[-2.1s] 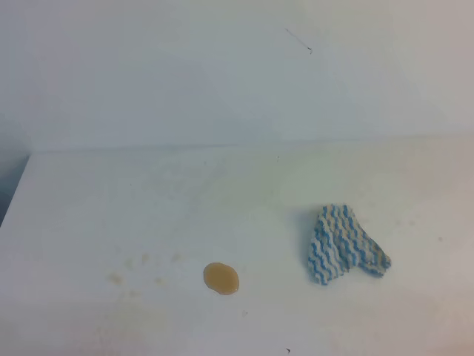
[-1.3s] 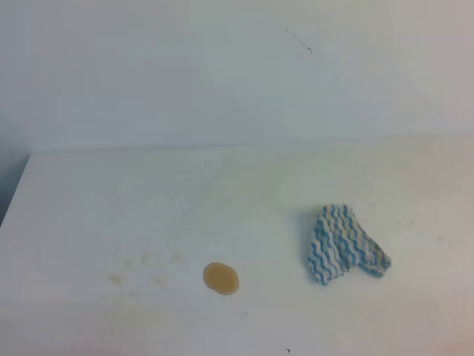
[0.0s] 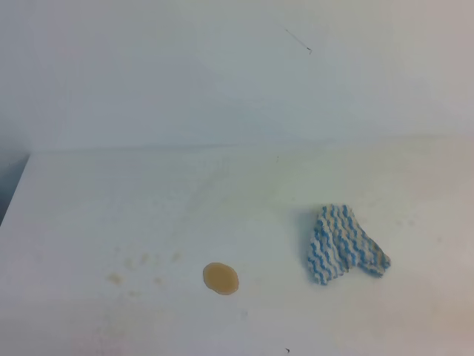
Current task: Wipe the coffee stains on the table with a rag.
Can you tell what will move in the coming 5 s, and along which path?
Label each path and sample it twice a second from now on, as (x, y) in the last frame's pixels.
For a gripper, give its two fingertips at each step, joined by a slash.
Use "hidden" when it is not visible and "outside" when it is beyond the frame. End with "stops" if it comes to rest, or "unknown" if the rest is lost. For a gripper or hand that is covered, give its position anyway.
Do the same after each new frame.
blue and white striped rag: (344, 245) (344, 245) (344, 245) (344, 245) (344, 245) (344, 245) (344, 245) (344, 245) (344, 245) (322, 242) (297, 240)
robot's right gripper: outside outside outside outside outside outside outside (367, 155)/(382, 148) (339, 225)/(373, 206) (352, 238)/(363, 233) (298, 222)/(300, 221)

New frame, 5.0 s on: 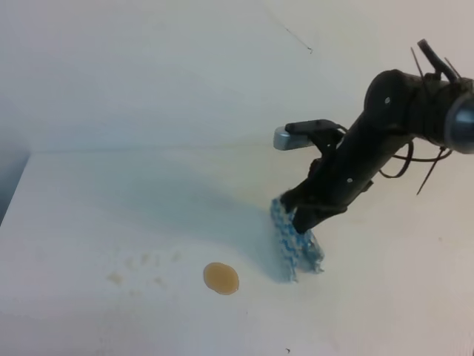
blue and white striped rag: (297, 240) (255, 254) (213, 269) (144, 256) (195, 274) (296, 227) (322, 230) (327, 244) stops
robot's right gripper: (298, 222)/(300, 221) (211, 258)/(213, 257) (204, 270)/(205, 270) (147, 230)/(148, 230) (201, 274)/(202, 273) (300, 205)/(301, 205) (336, 184)/(339, 183) (331, 174)/(355, 153) (395, 112)/(415, 96) outside outside

